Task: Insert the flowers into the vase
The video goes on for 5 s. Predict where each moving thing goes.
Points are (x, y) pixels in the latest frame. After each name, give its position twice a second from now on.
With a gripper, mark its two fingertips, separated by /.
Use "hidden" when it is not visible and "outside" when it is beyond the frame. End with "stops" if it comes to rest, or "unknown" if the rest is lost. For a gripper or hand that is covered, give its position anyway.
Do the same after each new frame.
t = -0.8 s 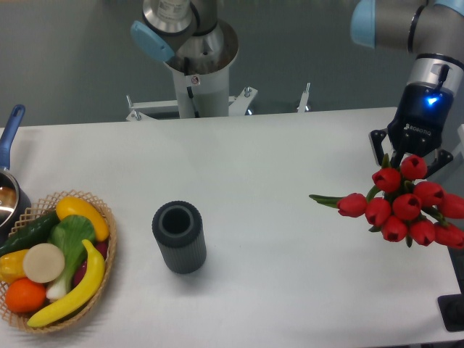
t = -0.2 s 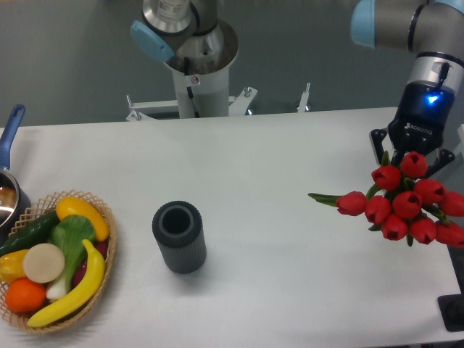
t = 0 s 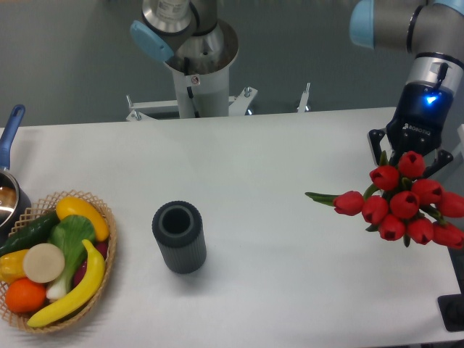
red tulip bouquet: (400, 201) (378, 203) (318, 172) (256, 150) (198, 145) (164, 149) (157, 163) (161, 184) (165, 201) (152, 218) (156, 223)
gripper: (397, 199)/(384, 195) (382, 205)/(369, 200) (320, 207)/(308, 199) (261, 183)/(251, 174) (207, 182)/(198, 172) (176, 187)/(168, 177) (169, 197)/(162, 187) (171, 207)/(164, 197) (177, 221)/(170, 211) (178, 230)/(171, 219) (180, 231)/(170, 217)

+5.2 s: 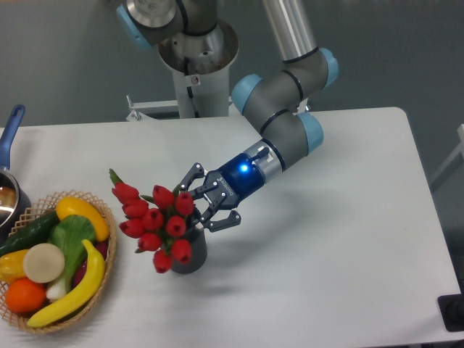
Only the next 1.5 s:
red tulip bouquet: (157, 225) (187, 210) stops
gripper: (184, 233)/(169, 212) (202, 230)/(174, 194) (215, 215)/(185, 183) (275, 201)/(239, 177)

